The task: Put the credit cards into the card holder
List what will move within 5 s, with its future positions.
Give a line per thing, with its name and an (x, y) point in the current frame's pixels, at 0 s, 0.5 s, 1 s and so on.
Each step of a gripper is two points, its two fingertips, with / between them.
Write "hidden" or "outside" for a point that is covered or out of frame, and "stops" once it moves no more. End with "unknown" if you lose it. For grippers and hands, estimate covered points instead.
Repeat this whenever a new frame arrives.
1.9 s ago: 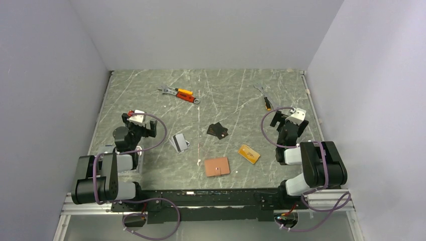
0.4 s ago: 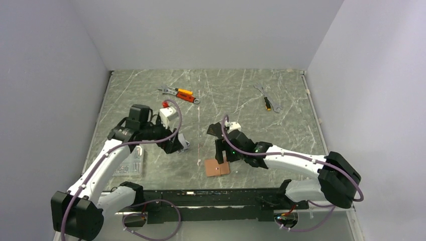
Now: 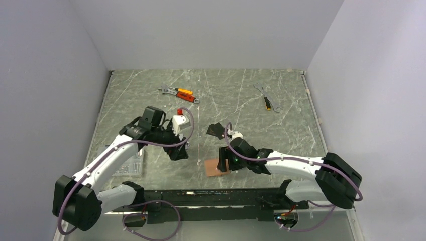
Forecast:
brown leather card holder: (217, 166) (211, 167) (214, 157) (210, 153) (206, 149) (205, 136) (206, 131) (206, 136) (206, 141) (205, 140) (202, 137)
robot's left gripper: (181, 143)/(188, 156) (191, 145)/(195, 160) (205, 135)/(205, 150) (206, 133)/(203, 148) (205, 150)/(205, 151) (206, 138)/(205, 138) (208, 133)/(208, 133) (207, 129)/(206, 136) (205, 129)/(202, 135) (204, 133)/(204, 133) (199, 123)/(199, 123)
robot's right gripper: (218, 167)/(230, 164) (220, 164)/(221, 164) (219, 153)/(219, 153) (214, 149)/(214, 149) (211, 144)/(211, 144) (217, 138)/(230, 128) (210, 123)/(218, 120) (213, 123)/(213, 122) (209, 130)/(209, 130) (205, 133)/(208, 128) (203, 131)/(215, 123)

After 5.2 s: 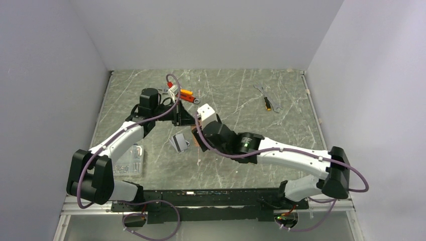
brown leather card holder: (200, 136) (201, 136) hidden hidden (206, 139) (211, 155) (209, 160) stops
robot's left gripper: (199, 123)/(199, 123) (200, 121)/(200, 121) (200, 120)/(200, 120) (201, 120)/(201, 120) (205, 129)/(205, 129) (210, 149)/(211, 149) (203, 147)/(209, 151) (177, 122)/(183, 136) (171, 133)/(173, 145) (173, 131)/(174, 143) (177, 131)/(177, 142)
robot's right gripper: (199, 137)/(211, 129) (202, 130)/(210, 125) (205, 127)/(208, 125) (211, 121)/(211, 121) (221, 123)/(223, 122) (232, 143)/(236, 142) (235, 135)/(241, 134) (208, 120)/(214, 120) (191, 126)/(196, 127) (187, 126)/(192, 127) (185, 131)/(189, 131)

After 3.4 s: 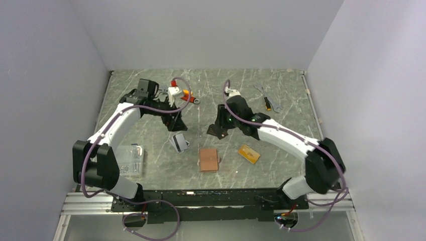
silver credit card with black stripe: (180, 142) (179, 140) (179, 139) (179, 138) (179, 137) (178, 135) (178, 134) (178, 133) (178, 131) stops
silver credit card with black stripe: (178, 143) (178, 142) (178, 140) (178, 139) (178, 138) (178, 136) (177, 135) (177, 134) (177, 132) stops
robot's left gripper: (183, 117)/(188, 129) (171, 133)/(174, 145) (172, 130)/(173, 142) (176, 131)/(177, 143) (178, 129)/(178, 142) (176, 130)/(176, 143) (178, 134)/(177, 145) (180, 134)/(179, 145) (180, 134)/(179, 144) (169, 114)/(174, 130) (172, 122)/(178, 133)
robot's right gripper: (216, 123)/(222, 122) (192, 125)/(197, 125) (187, 125)/(192, 126) (186, 130)/(190, 131) (183, 134)/(188, 134) (183, 134)/(188, 135) (183, 134)/(188, 135) (183, 135)/(187, 136) (187, 137)/(187, 137) (186, 136)/(186, 136) (190, 132)/(190, 132)

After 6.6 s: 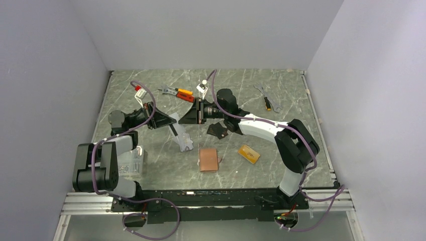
silver credit card with black stripe: (176, 125) (176, 125) (176, 126) (179, 122) (182, 120) (188, 115) (198, 112) (204, 117) (201, 118) (200, 120) (202, 123)
silver credit card with black stripe: (176, 125) (176, 125) (176, 126) (178, 124) (179, 122) (180, 119) (181, 121) (185, 135) (184, 137) (184, 138) hidden
robot's left gripper: (176, 121)/(176, 121) (176, 120)/(176, 120) (175, 120)/(175, 122) (175, 120)/(175, 121) (175, 121)/(175, 121) (175, 120)/(175, 120) (175, 115)/(175, 115) (181, 133)/(181, 133) (173, 134)/(179, 136) (174, 120)/(181, 124) (178, 121)/(177, 126)
robot's right gripper: (179, 122)/(180, 122) (173, 128)/(175, 127) (173, 129)/(173, 129) (178, 124)/(178, 124) (181, 122)/(181, 122) (187, 116)/(187, 116) (200, 115)/(200, 115) (203, 119)/(203, 119) (203, 119)/(203, 119) (193, 121)/(193, 121) (180, 126)/(180, 126)

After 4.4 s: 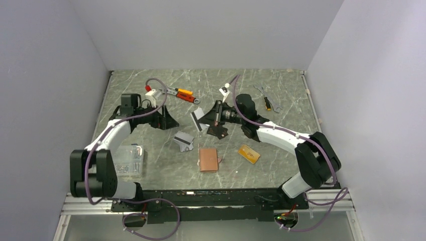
silver credit card with black stripe: (199, 119) (202, 123) (204, 126) (207, 130) (209, 133) (212, 137) (215, 140) (217, 144) (220, 147) (222, 151) (225, 154)
robot's left gripper: (170, 121)/(179, 125) (178, 123)/(178, 127) (178, 122)/(177, 127) (179, 123)/(178, 129) (179, 121)/(177, 127) (179, 121)/(177, 125) (179, 121)/(179, 121) (181, 124)/(181, 124) (195, 137)/(196, 142) (190, 149)/(191, 161) (203, 156)/(190, 173)
robot's right gripper: (198, 121)/(198, 121) (180, 125)/(180, 125) (185, 123)/(185, 123) (188, 121)/(188, 121) (180, 128)/(180, 128) (180, 126)/(180, 126) (184, 123)/(184, 123) (189, 121)/(189, 121) (210, 148)/(210, 148) (223, 157)/(224, 157) (226, 157)/(226, 157)

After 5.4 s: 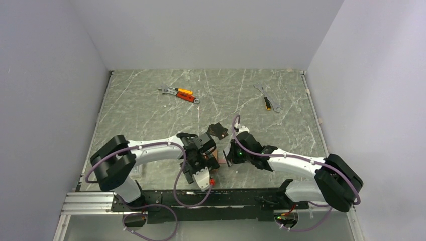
robot's left gripper: (210, 161)/(193, 171) (215, 149)/(200, 160) (215, 146)/(203, 160) (213, 144)/(203, 160) (202, 136)/(197, 154) (194, 133)/(199, 149) (195, 147)/(202, 155) (191, 152)/(197, 156) stops
robot's right gripper: (227, 157)/(227, 157) (225, 158)/(225, 158) (224, 162)/(224, 162) (220, 161)/(220, 161) (214, 159)/(214, 159) (208, 161)/(208, 161) (206, 162)/(206, 162) (206, 162)/(206, 162) (221, 161)/(221, 161) stops

